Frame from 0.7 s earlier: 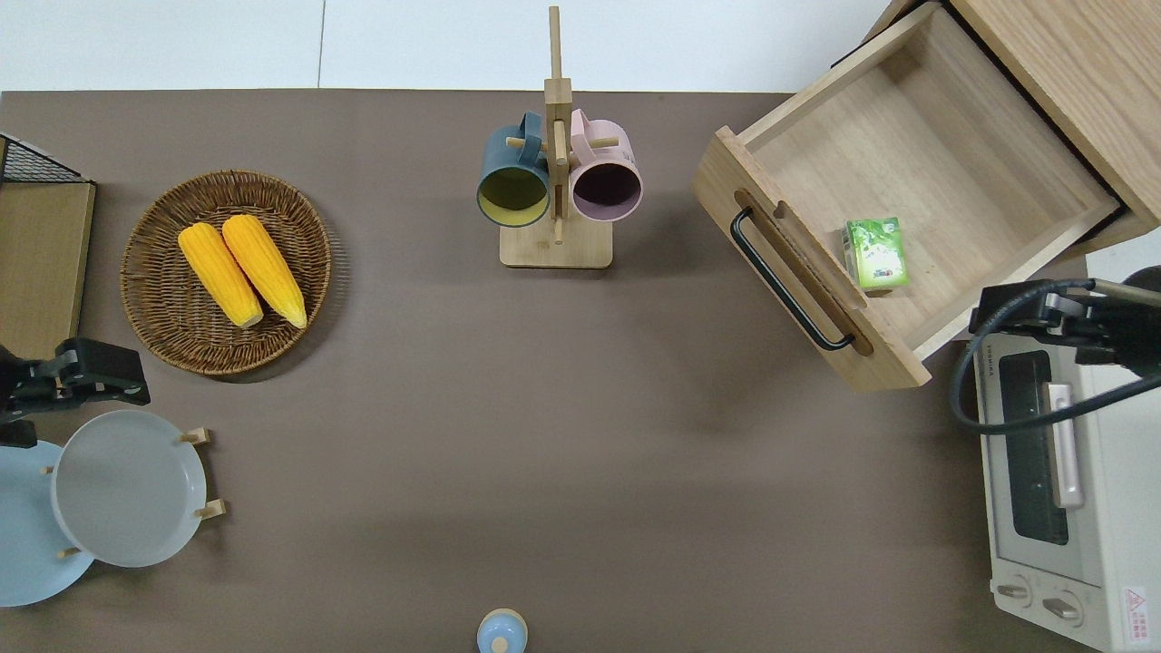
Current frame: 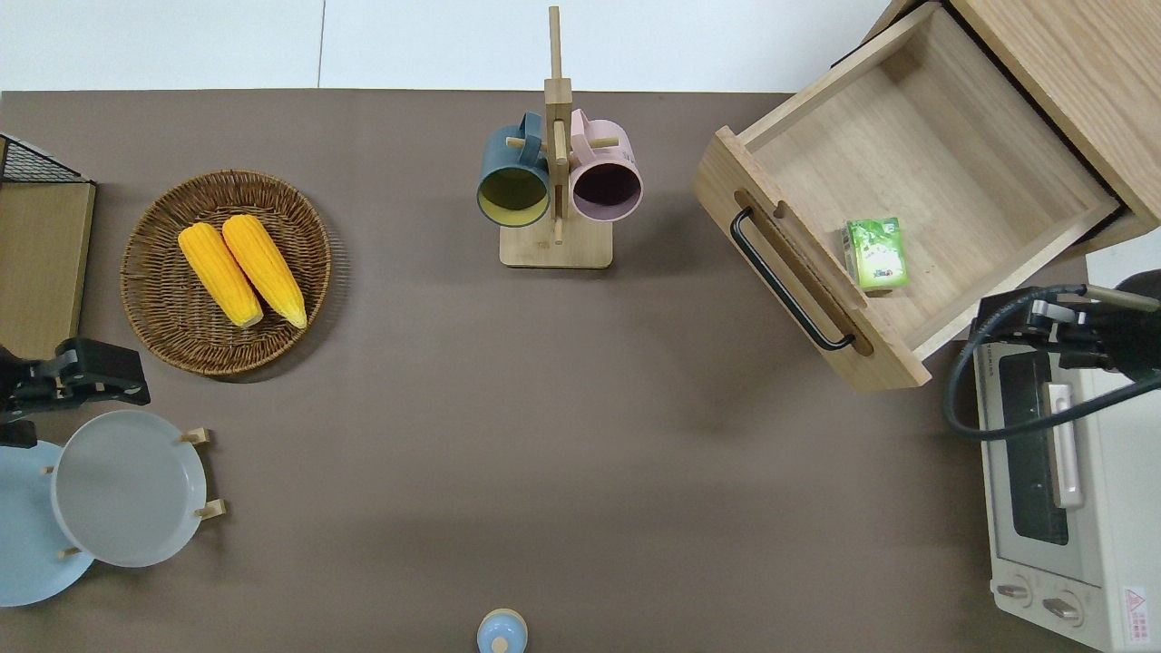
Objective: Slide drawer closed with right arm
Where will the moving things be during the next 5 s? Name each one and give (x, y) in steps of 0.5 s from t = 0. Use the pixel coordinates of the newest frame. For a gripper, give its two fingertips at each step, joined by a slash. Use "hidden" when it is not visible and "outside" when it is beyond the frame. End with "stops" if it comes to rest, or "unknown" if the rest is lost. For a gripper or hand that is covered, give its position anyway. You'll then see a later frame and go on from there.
wooden drawer with black handle: (900, 200) (900, 200) (900, 200) (900, 200) (900, 200) (900, 200) (900, 200) (900, 200) (904, 196) (936, 172) (988, 135)
right gripper: (980, 303)/(970, 336) (973, 318)/(966, 348) (953, 332)/(948, 361) (850, 347)/(849, 372) (773, 353)/(776, 375) (769, 335)/(774, 353) (765, 317)/(772, 332) (770, 298)/(779, 310) (788, 282)/(797, 294) (822, 258)/(831, 270) (879, 219)/(888, 231)

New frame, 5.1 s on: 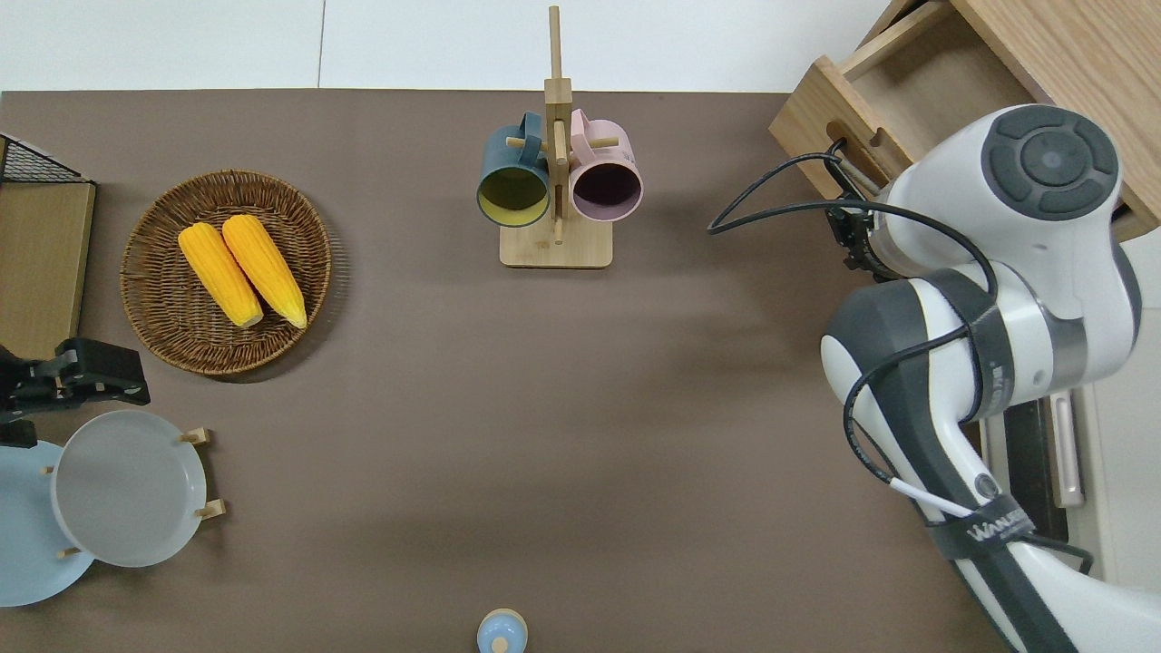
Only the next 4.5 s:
wooden drawer with black handle: (994, 131) (1047, 95) (1081, 71) (1096, 61) stops
right gripper: (885, 214)/(894, 227) (941, 177)/(950, 189) (978, 154)/(987, 167) (991, 150)/(999, 163) (959, 164)/(964, 180) (915, 182)/(917, 201) (869, 205)/(865, 229) (893, 252)/(889, 281) (945, 300)/(942, 330) (967, 321)/(961, 352)

